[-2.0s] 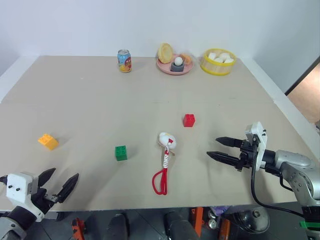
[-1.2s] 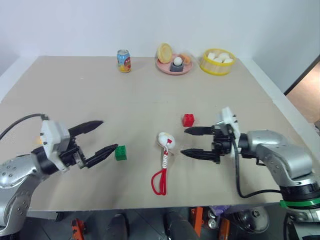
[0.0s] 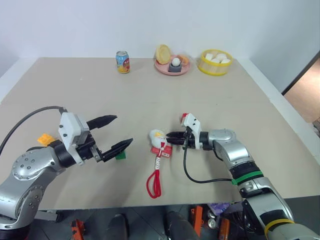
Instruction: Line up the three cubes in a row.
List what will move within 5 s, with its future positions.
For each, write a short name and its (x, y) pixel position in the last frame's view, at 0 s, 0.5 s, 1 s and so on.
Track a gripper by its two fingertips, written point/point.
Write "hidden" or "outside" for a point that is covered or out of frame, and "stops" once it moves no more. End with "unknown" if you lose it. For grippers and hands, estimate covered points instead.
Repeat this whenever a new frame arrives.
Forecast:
white plush keychain with red cord: (158, 157) (158, 157) (158, 157) (158, 157) (158, 156) (157, 147) (173, 138) (232, 104) (252, 107) (245, 111) (245, 111)
left gripper: (118, 116)/(133, 139) (113, 116)/(129, 136) (111, 120)/(126, 139) (112, 122)/(127, 140) (111, 124)/(126, 142) (112, 123)/(128, 141) (119, 119)/(134, 139) (140, 112)/(152, 131) (152, 113)/(163, 133) (152, 114)/(163, 134) (150, 116)/(162, 135)
right gripper: (166, 134)/(166, 140) (170, 139)/(169, 142) (174, 127)/(171, 146) (164, 123)/(158, 141) (158, 130)/(154, 148) (158, 131)/(153, 142) (176, 126)/(171, 133) (236, 96)/(231, 101) (259, 95)/(253, 100) (242, 99)/(230, 106) (225, 103)/(208, 112)

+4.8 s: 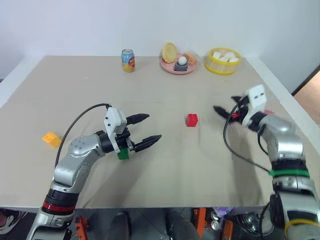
red cube: (189, 120) (189, 120) (189, 120) (189, 120) (189, 120) (190, 119) (191, 116) (186, 127) (181, 137) (177, 146) (176, 149)
left gripper: (150, 116)/(162, 135) (151, 116)/(162, 136) (152, 116)/(163, 136) (152, 118)/(162, 139) (152, 117)/(163, 138) (151, 116)/(162, 137) (144, 112)/(156, 132) (143, 122)/(151, 145) (141, 123)/(150, 146) (139, 123)/(148, 146) (138, 122)/(148, 145)
right gripper: (231, 97)/(213, 106) (217, 112)/(200, 121) (202, 127)/(186, 135) (199, 125)/(182, 132) (197, 122)/(180, 127) (194, 120)/(183, 124) (195, 118)/(186, 121) (189, 127)/(183, 136) (184, 135)/(180, 144) (180, 142)/(177, 153) (179, 145)/(176, 156)

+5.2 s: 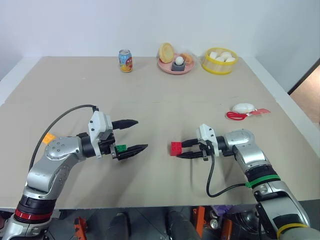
left gripper: (138, 122)/(148, 145) (139, 121)/(149, 143) (122, 110)/(135, 130) (114, 119)/(125, 139) (110, 135)/(118, 156) (112, 141)/(118, 163) (120, 140)/(125, 161) (122, 140)/(128, 160) (124, 141)/(129, 160) (122, 144)/(126, 161) (121, 148)/(125, 159)
right gripper: (178, 145)/(176, 156) (177, 142)/(178, 164) (197, 125)/(195, 144) (194, 106)/(191, 124) (186, 97)/(183, 117) (183, 96)/(180, 117) (184, 97)/(181, 120) (185, 96)/(181, 119) (186, 96)/(181, 119) stops

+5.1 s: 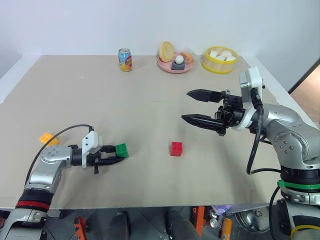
green cube: (122, 151) (141, 150) (158, 148) (157, 148) (151, 148) stops
yellow cube: (49, 141) (51, 140) (54, 138) (54, 138) (54, 138) (54, 138) (54, 138) (51, 140) (53, 139) (54, 138) (55, 137)
left gripper: (121, 149)/(125, 158) (139, 147)/(143, 157) (157, 145)/(159, 154) (155, 145)/(158, 154) (149, 145)/(152, 154) (151, 145)/(154, 155) (153, 137)/(153, 158) (138, 143)/(135, 163) (94, 140)/(104, 152) (49, 138)/(72, 140) (29, 141)/(58, 135)
right gripper: (186, 94)/(181, 116) (190, 111)/(187, 135) (195, 135)/(195, 161) (194, 132)/(194, 158) (193, 130)/(192, 155) (193, 130)/(191, 155) (192, 129)/(191, 154) (193, 126)/(190, 151) (183, 123)/(182, 147) (170, 120)/(170, 144) (163, 118)/(164, 142)

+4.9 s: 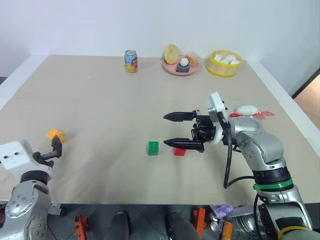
yellow cube: (55, 137) (55, 137) (55, 137) (55, 137) hidden hidden hidden hidden hidden (119, 149) (124, 150)
left gripper: (27, 141)/(57, 135) (35, 140)/(63, 136) (42, 140)/(69, 136) (48, 140)/(74, 136) (50, 136)/(74, 134) (51, 137)/(70, 134) (55, 139)/(67, 134) (72, 141)/(81, 141) (94, 144)/(99, 149) (117, 146)/(118, 157) (121, 147)/(123, 157)
right gripper: (163, 118)/(163, 142) (164, 118)/(164, 142) (165, 118)/(164, 142) (166, 118)/(164, 142) (166, 118)/(164, 142) (166, 118)/(164, 142) (166, 117)/(165, 140) (172, 119)/(171, 144) (179, 122)/(178, 148) (186, 125)/(186, 151) (188, 125)/(186, 151)

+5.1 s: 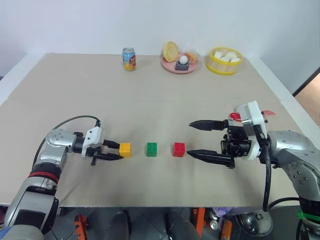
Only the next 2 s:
left gripper: (122, 147)/(123, 157) (124, 141)/(123, 158) (116, 137)/(115, 158) (83, 122)/(95, 132) (66, 121)/(88, 122)
right gripper: (189, 125)/(186, 151) (189, 123)/(186, 150) (190, 120)/(186, 146) (215, 109)/(205, 122) (232, 114)/(214, 115)

